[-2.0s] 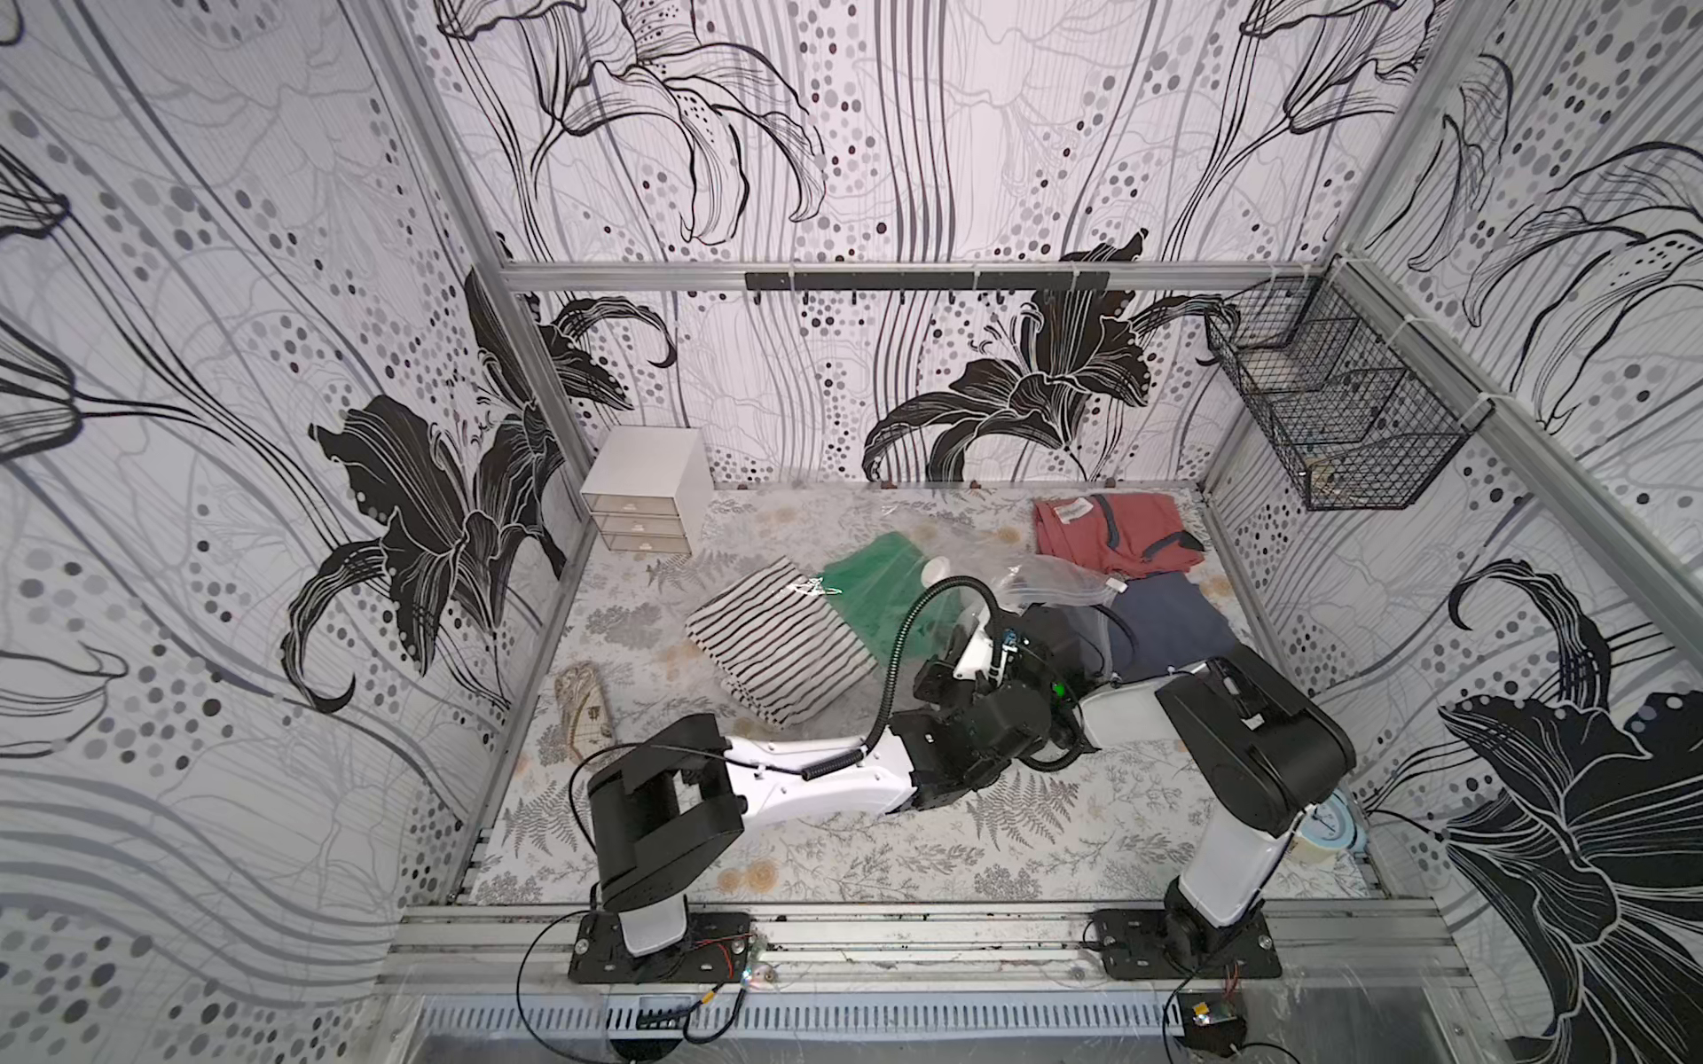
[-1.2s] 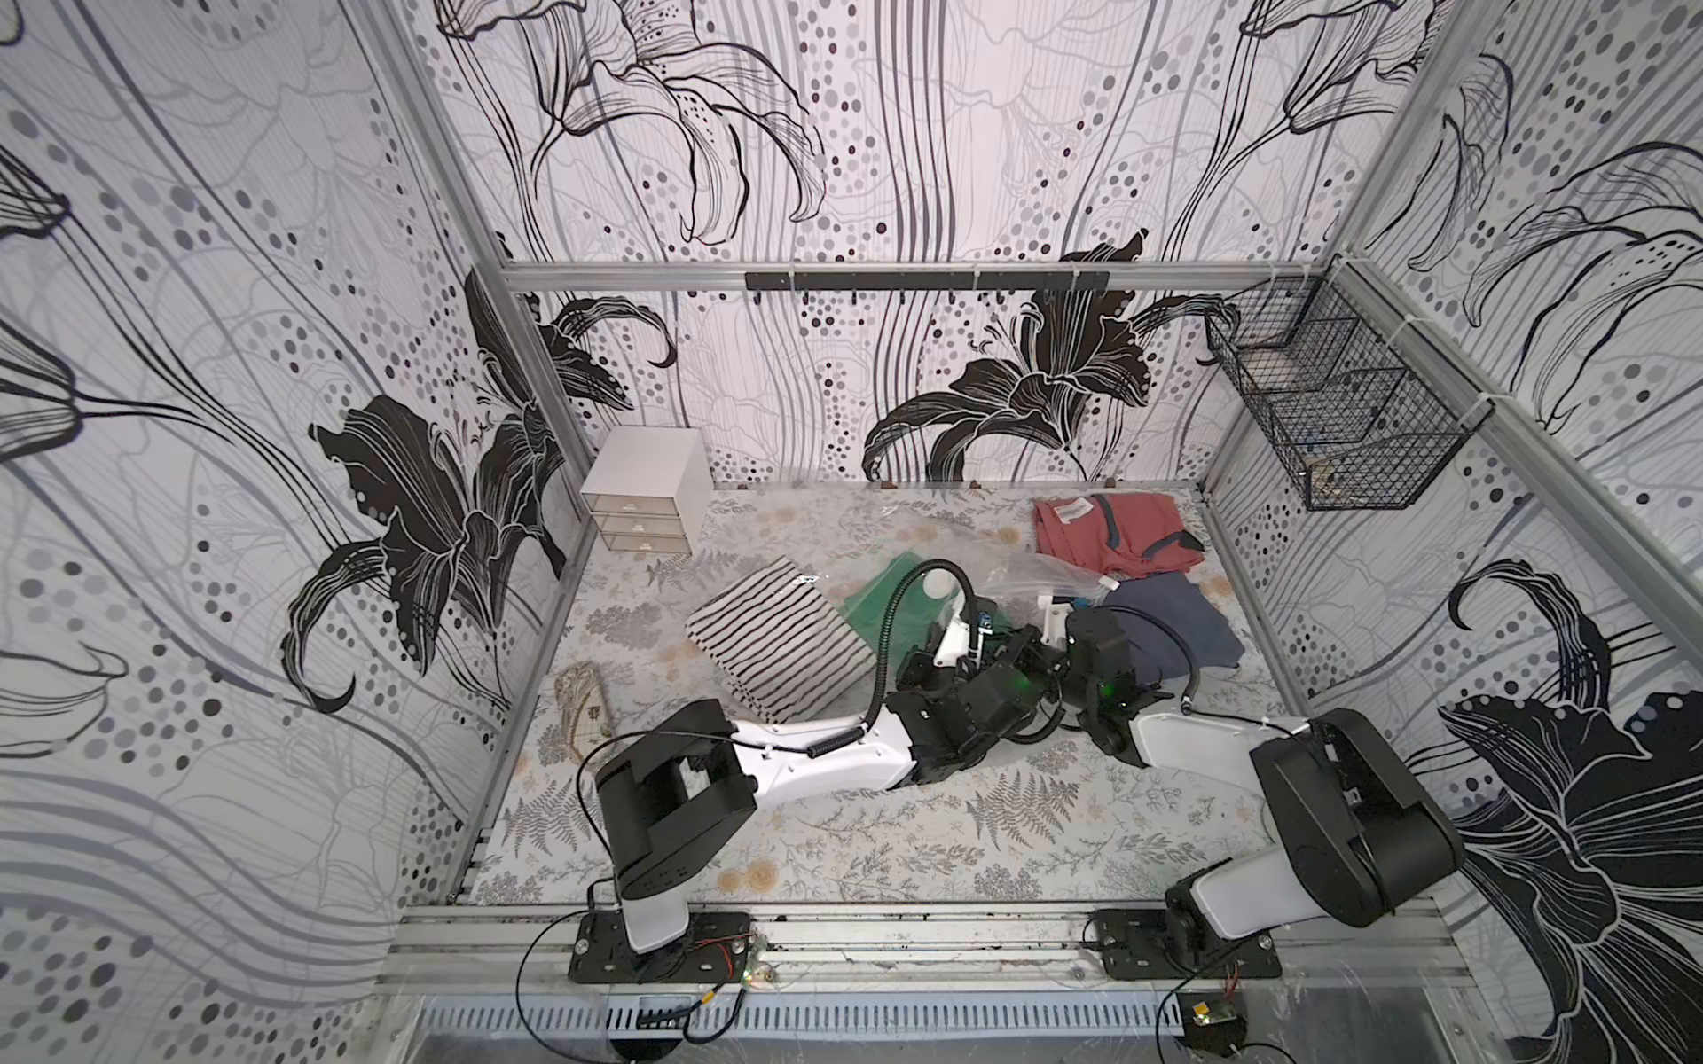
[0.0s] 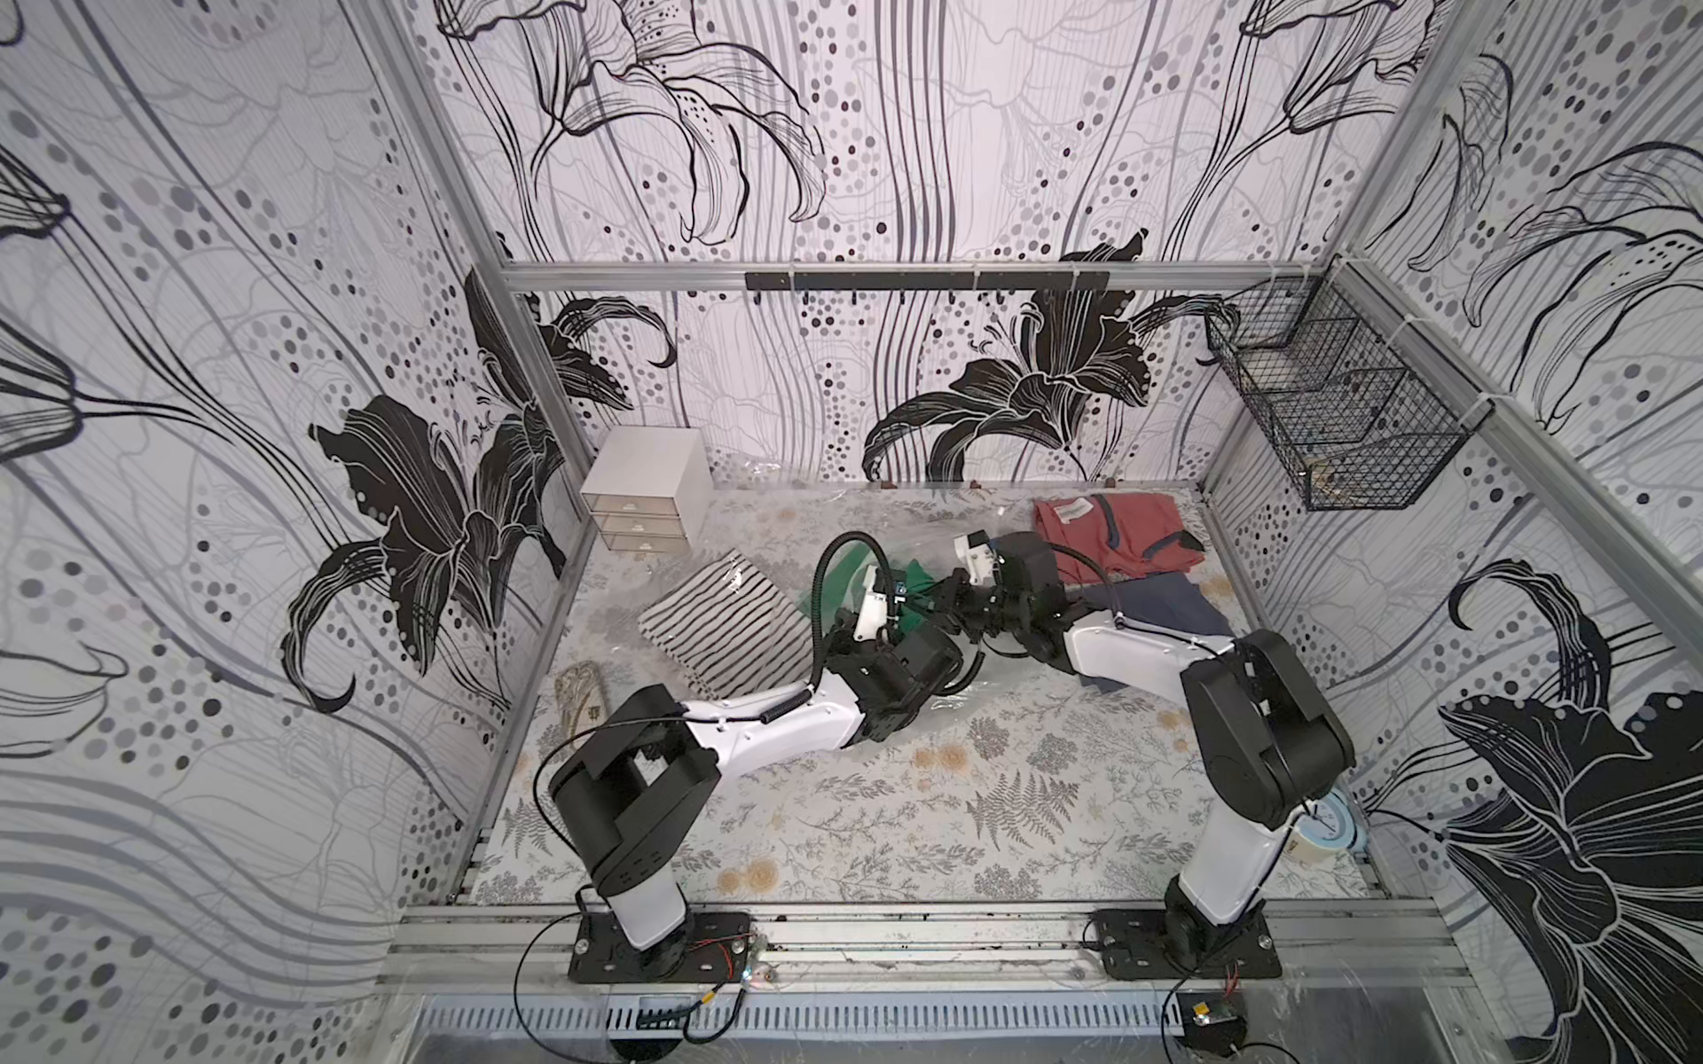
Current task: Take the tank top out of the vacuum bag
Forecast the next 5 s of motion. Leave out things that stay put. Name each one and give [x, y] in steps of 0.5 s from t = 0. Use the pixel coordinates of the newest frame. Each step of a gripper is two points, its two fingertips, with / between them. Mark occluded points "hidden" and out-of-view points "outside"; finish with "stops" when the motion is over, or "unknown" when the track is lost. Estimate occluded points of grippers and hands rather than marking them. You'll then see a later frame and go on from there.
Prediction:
green tank top: [876, 598] [929, 628] [953, 638] [1001, 654] [1021, 667] [1035, 680] [1071, 691] [1114, 698] [1146, 714] [1172, 728] [1176, 729]
left gripper: [838, 622]/[851, 617] [843, 622]/[857, 617] [874, 649]/[887, 644] [868, 641]/[881, 636] [868, 642]/[881, 637] [868, 644]/[881, 638] [863, 643]/[877, 637] [851, 639]/[864, 634] stops
right gripper: [926, 591]/[929, 601] [982, 628]/[985, 636] [1010, 628]/[1013, 636] [1062, 638]/[1064, 646] [1086, 646]/[1089, 653] [1100, 675]/[1106, 682] [1147, 694]/[1155, 699] [1202, 694]/[1213, 697] [1230, 681]/[1241, 684] [1249, 676]/[1260, 679] [1159, 621]/[1182, 634]

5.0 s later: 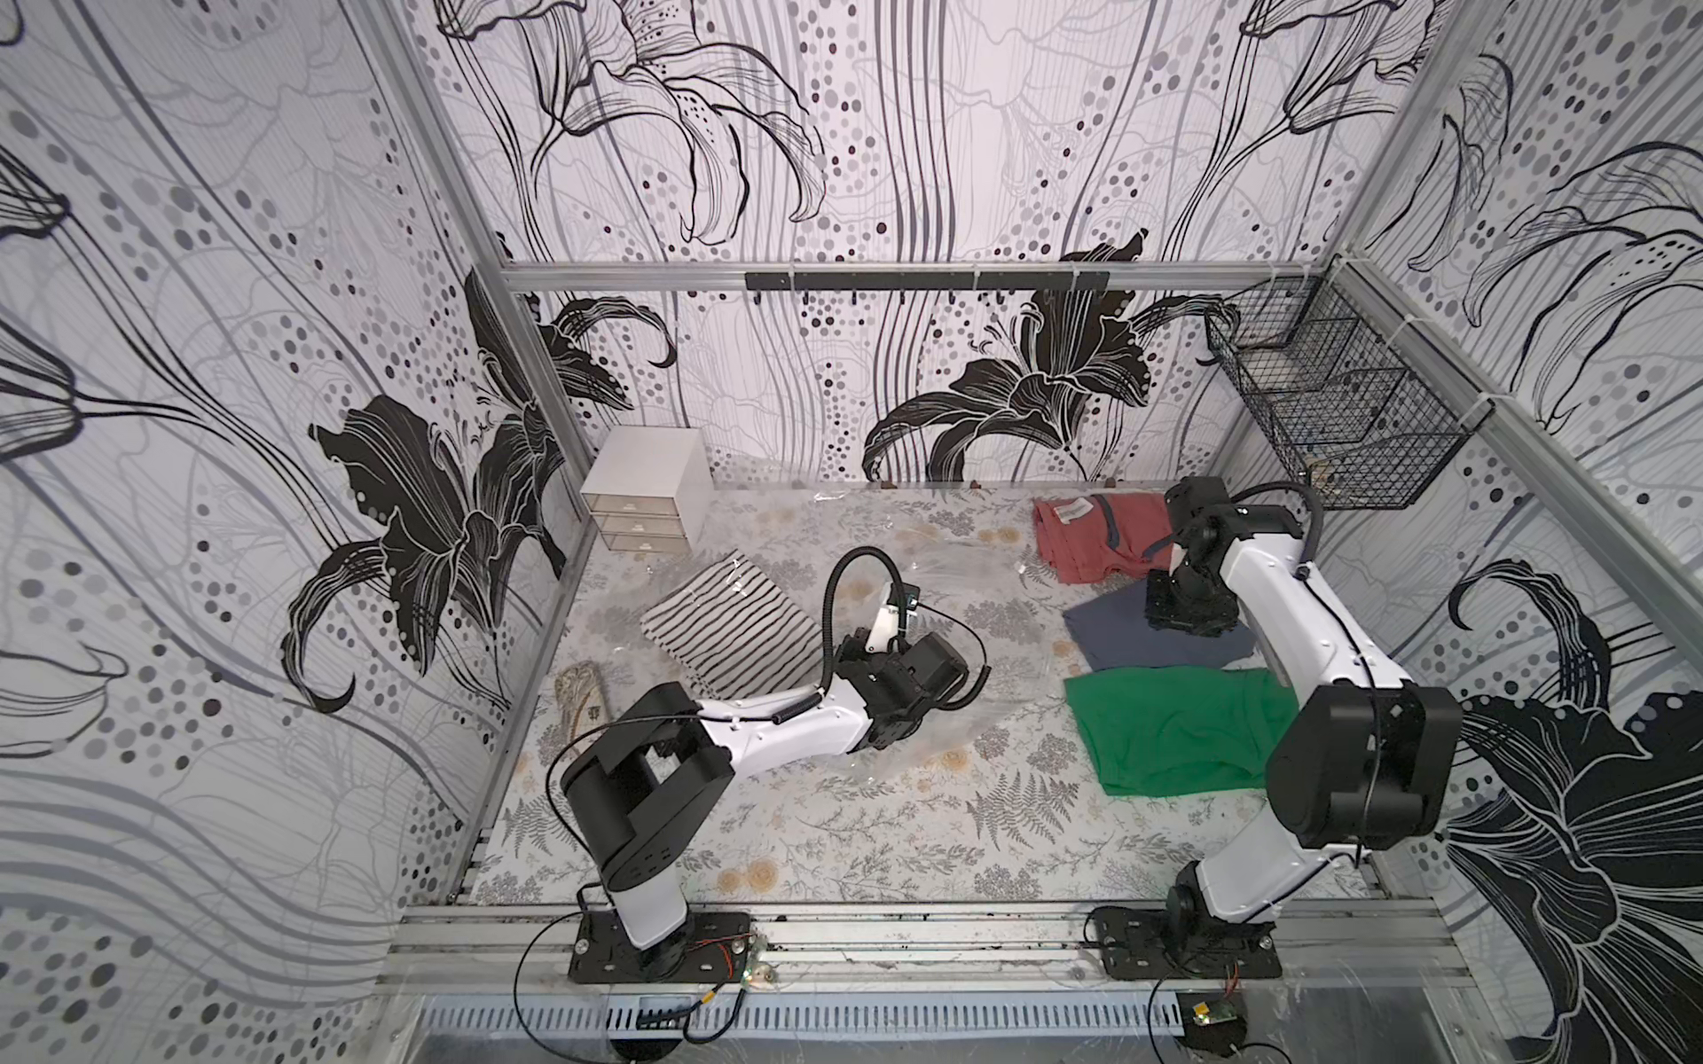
left gripper: [851, 633]/[865, 628] [851, 630]/[865, 625] [851, 633]/[865, 627] [853, 626]/[867, 620] [866, 620]/[879, 614] [896, 624]/[909, 618] [914, 642]/[928, 637] [921, 656]/[934, 651] [919, 654]/[932, 649] stops
right gripper: [1152, 617]/[1176, 630] [1094, 614]/[1115, 630] [1080, 595]/[1099, 613] [1066, 585]/[1082, 607] [1033, 624]/[1047, 649] [960, 622]/[966, 649] [892, 632]/[902, 659] [840, 637]/[856, 667] [823, 631]/[841, 661] stops

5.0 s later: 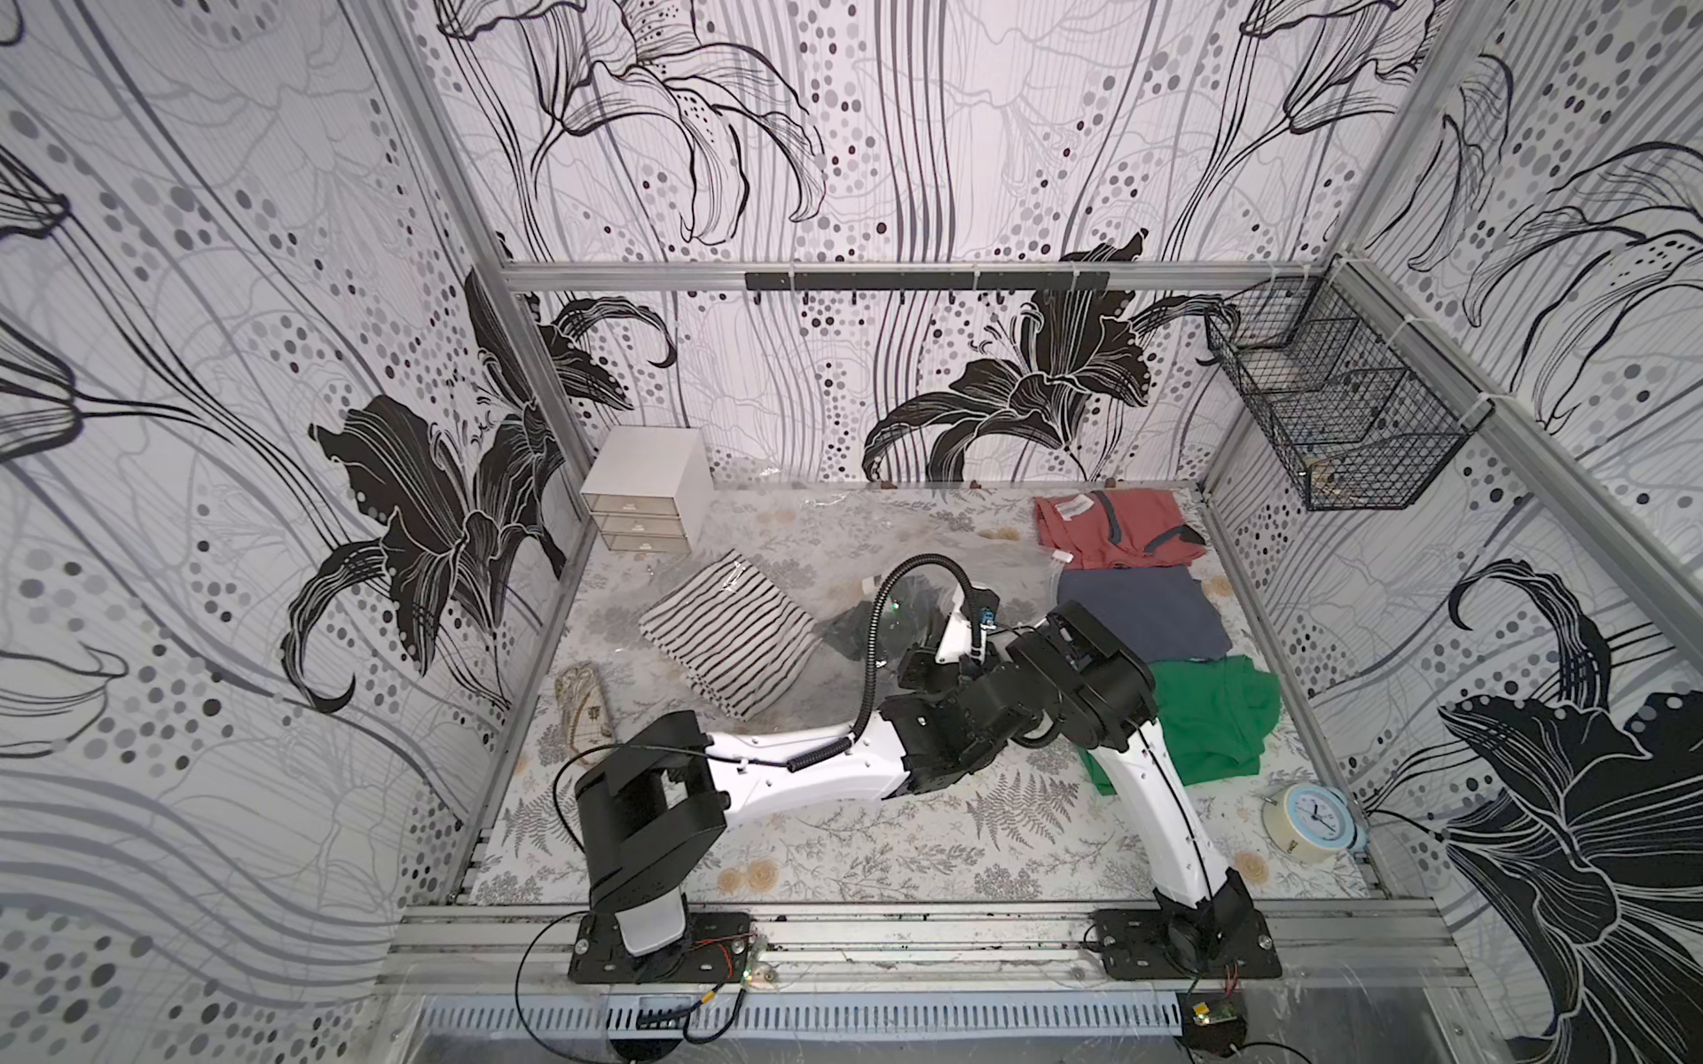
black-and-white striped tank top: [729, 633] [729, 636] [735, 636] [749, 636] [772, 637] [793, 641] [807, 641] [813, 642] [828, 646] stops
left gripper: [907, 652]/[921, 646] [886, 654]/[899, 649] [889, 648]/[902, 643] [887, 639]/[900, 634] [879, 633]/[893, 628] [875, 634]/[888, 628] [874, 634]/[887, 629] [878, 631]/[891, 626] [878, 633]/[892, 628] [881, 636]/[894, 630] [897, 642]/[910, 636]
right gripper: [814, 625]/[830, 654] [812, 636]/[825, 657] [818, 643]/[827, 657] [833, 642]/[841, 653] [866, 630]/[873, 641] [896, 630]/[902, 640] [911, 627]/[917, 638] [922, 625]/[927, 636] [945, 625]/[951, 636] [955, 628]/[961, 638] [966, 648]/[971, 662]

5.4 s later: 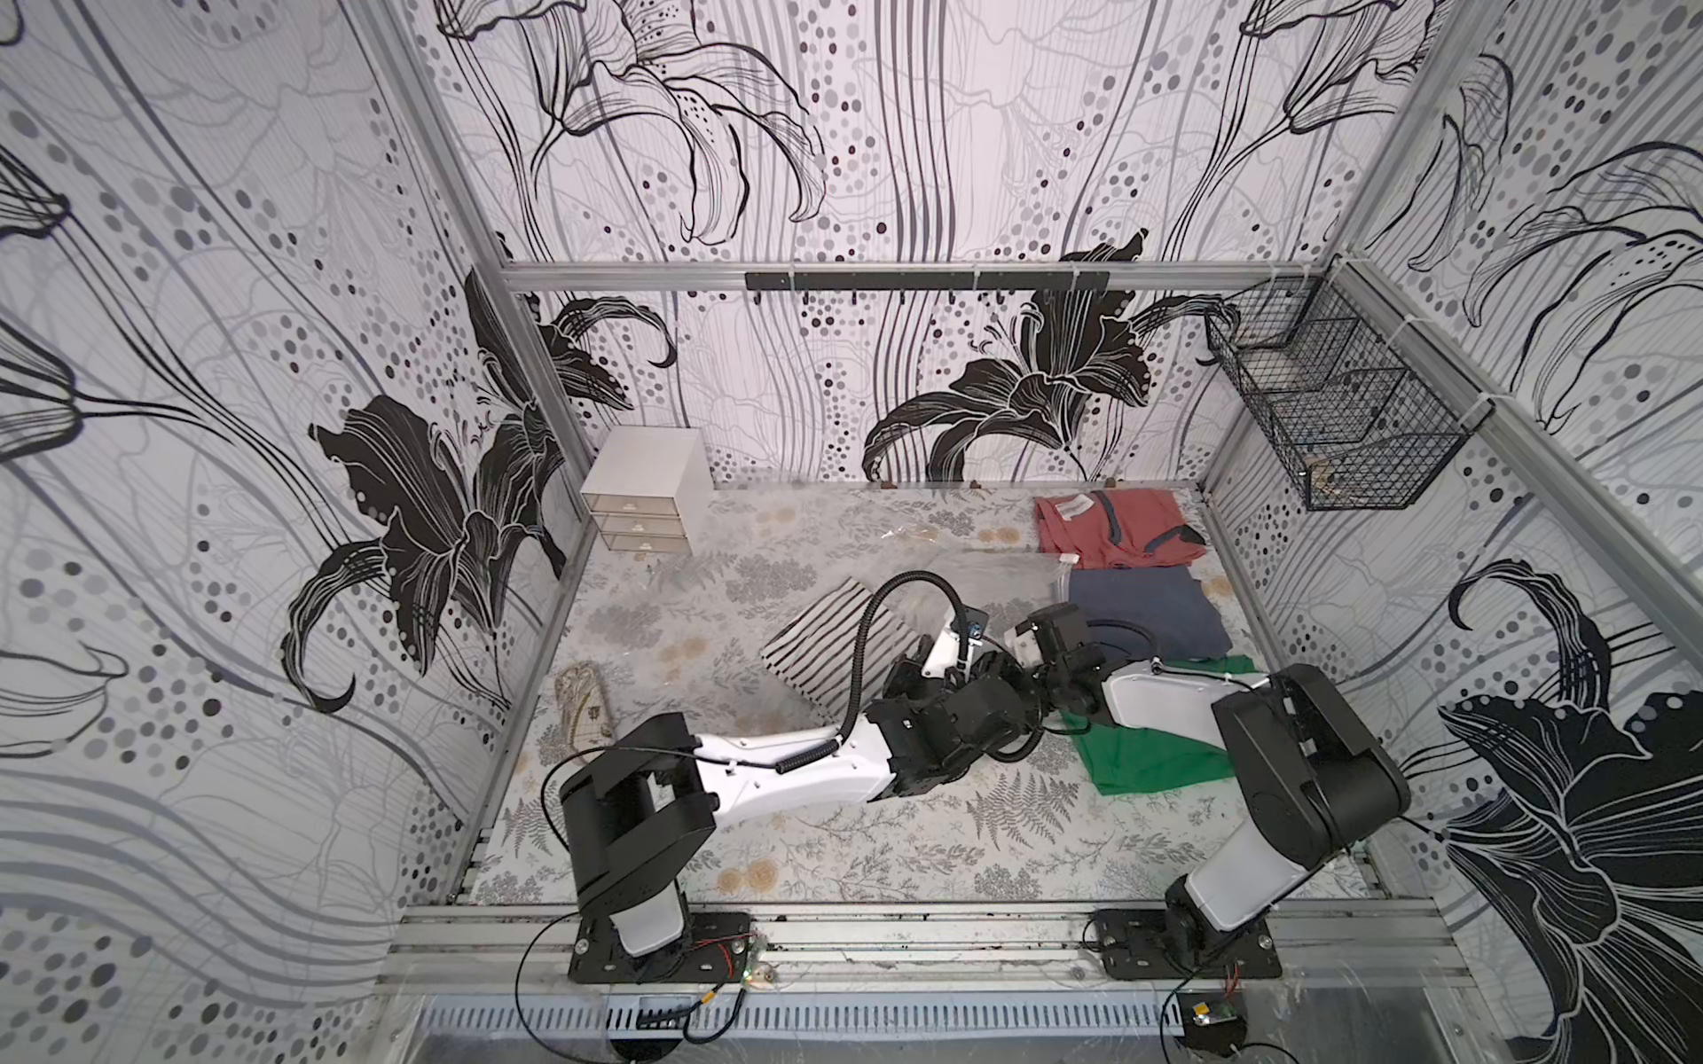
black-and-white striped tank top: [841, 649] [835, 646] [838, 646] [868, 652] [922, 665] [942, 672] [949, 675] [921, 664] [907, 661] [894, 656] [953, 652]
right gripper: [974, 665]/[979, 681] [945, 662]/[950, 678] [942, 660]/[947, 673] [966, 644]/[968, 654] [993, 648]/[996, 658] [1011, 658]/[1014, 667] [1012, 669]/[1014, 677] [985, 659]/[988, 669] [973, 653]/[975, 664] [960, 648]/[963, 658] [990, 629]/[993, 638]

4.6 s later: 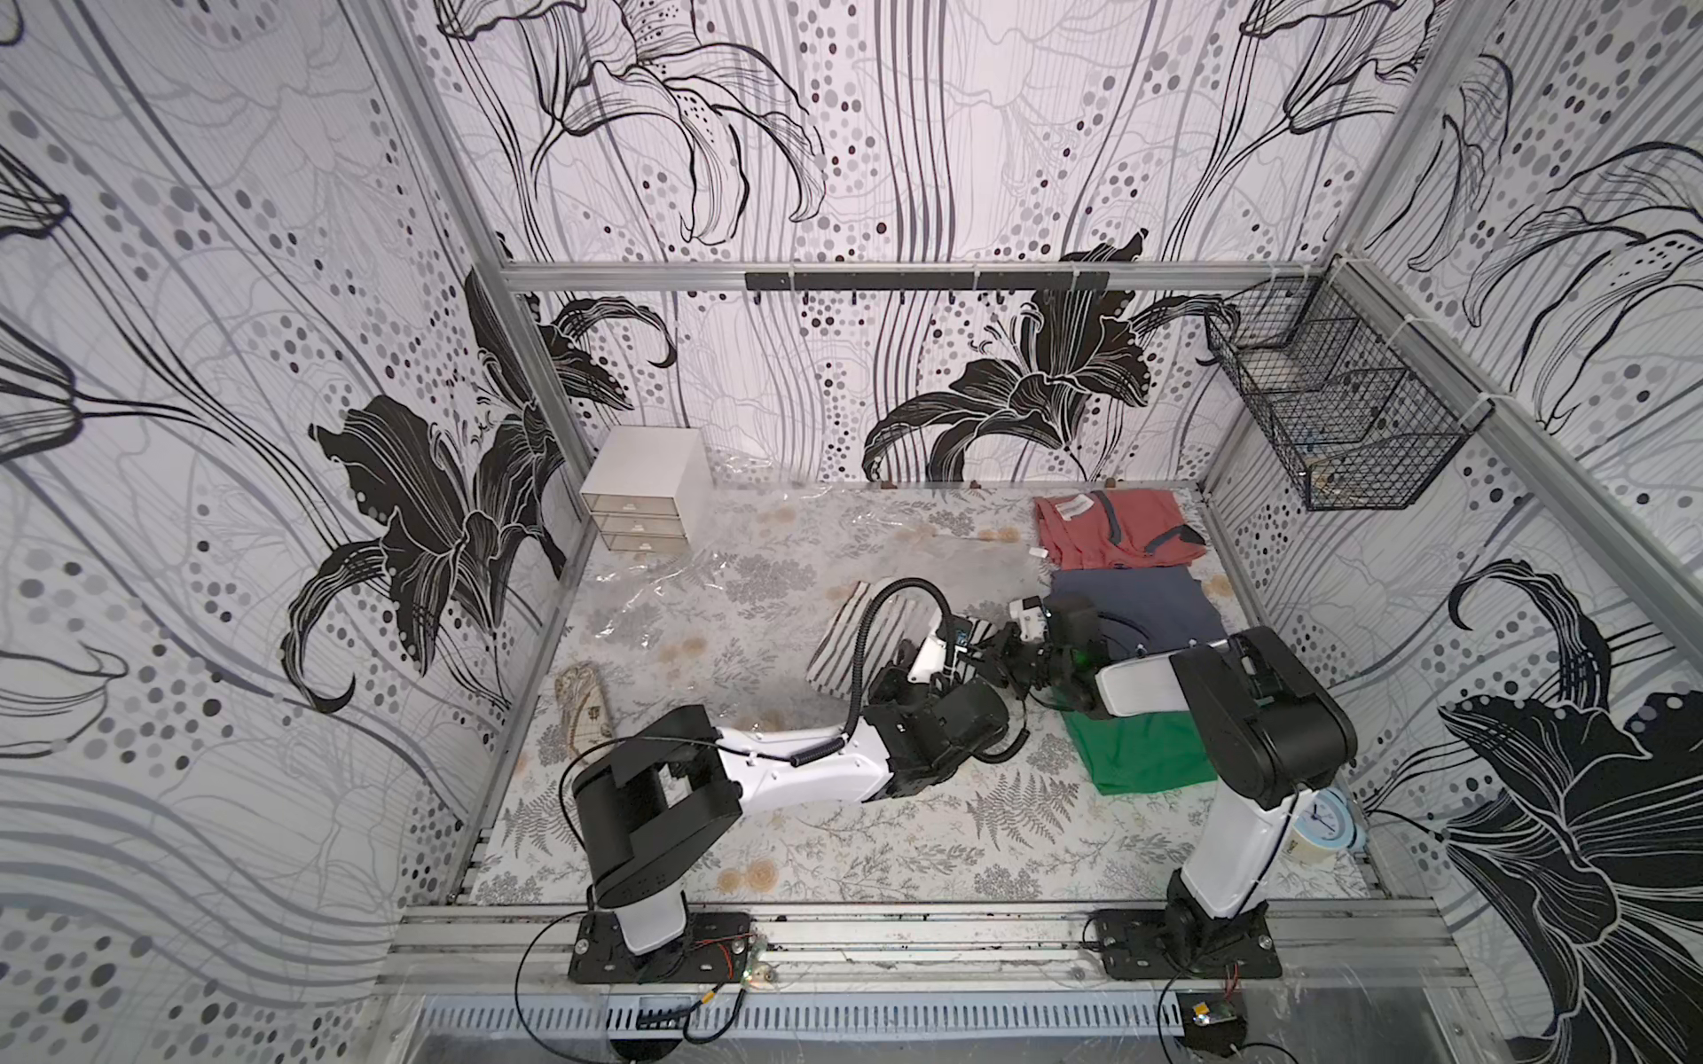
clear plastic vacuum bag: [822, 614] [820, 614] [820, 614] [818, 616] [817, 619] [818, 635] [820, 672] [820, 678] [821, 675] [826, 663] [847, 641]
black-and-white striped tank top: [891, 654] [968, 652] [1051, 625] [1088, 606] [1130, 577] [1140, 526] [1014, 472] [963, 485] [971, 519] stops
left gripper: [897, 646]/[910, 641] [889, 641]/[902, 636] [894, 641]/[907, 636] [889, 648]/[902, 642] [879, 659]/[892, 653] [866, 694]/[881, 686] [866, 763]/[885, 749] [873, 762]/[890, 749] [872, 748]/[888, 735] [862, 709]/[880, 698] [895, 657]/[912, 643]
right gripper: [958, 646]/[961, 657] [998, 625]/[1001, 633] [1067, 588]/[1070, 596] [1112, 569]/[1115, 577] [1156, 533]/[1158, 541] [1154, 464]/[1157, 474] [1022, 407]/[1024, 415] [990, 432]/[994, 441] [1014, 467]/[1021, 481] [1024, 443]/[1039, 467] [1052, 422]/[1054, 454]

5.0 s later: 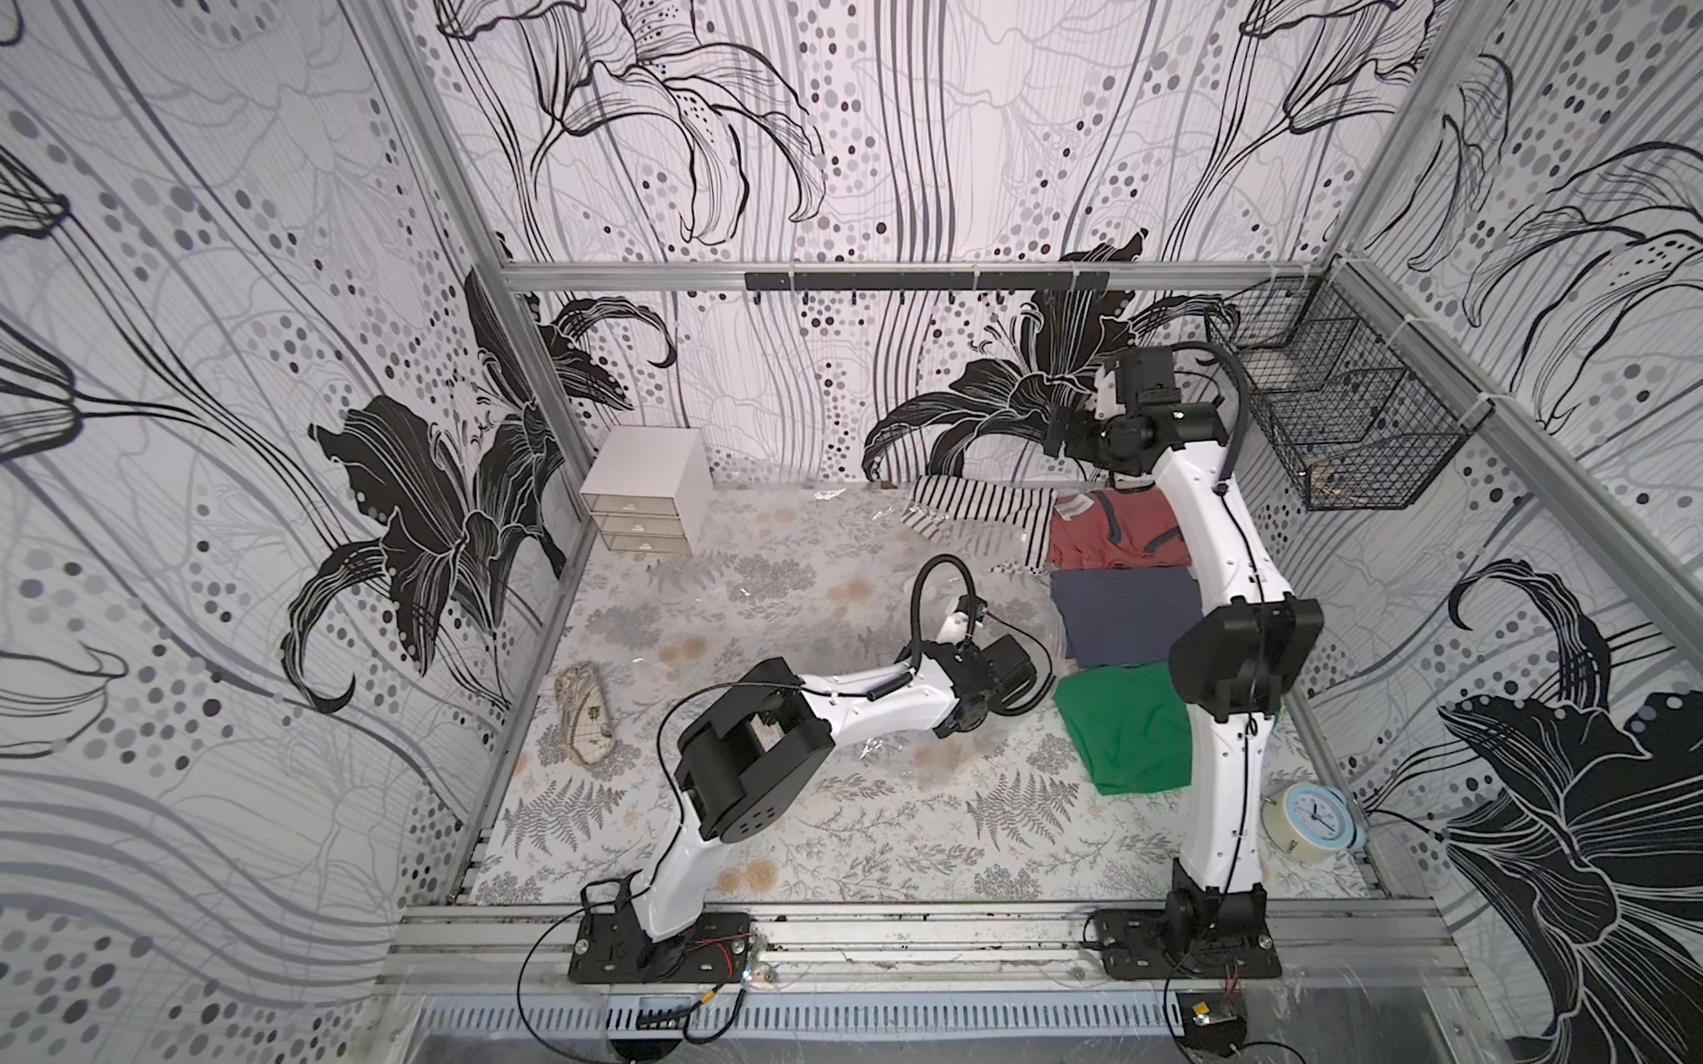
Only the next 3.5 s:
left gripper: [897, 657]/[913, 644] [873, 657]/[899, 628] [719, 628]/[803, 609] [633, 652]/[726, 633] [599, 641]/[684, 614] [620, 630]/[703, 609] stops
right gripper: [1048, 420]/[1051, 452] [1099, 439]/[1096, 473] [1120, 548]/[1115, 585] [1128, 638]/[1120, 676] [1131, 636]/[1123, 670] [1125, 641]/[1117, 676] [1094, 660]/[1086, 692] [1091, 644]/[1083, 676]

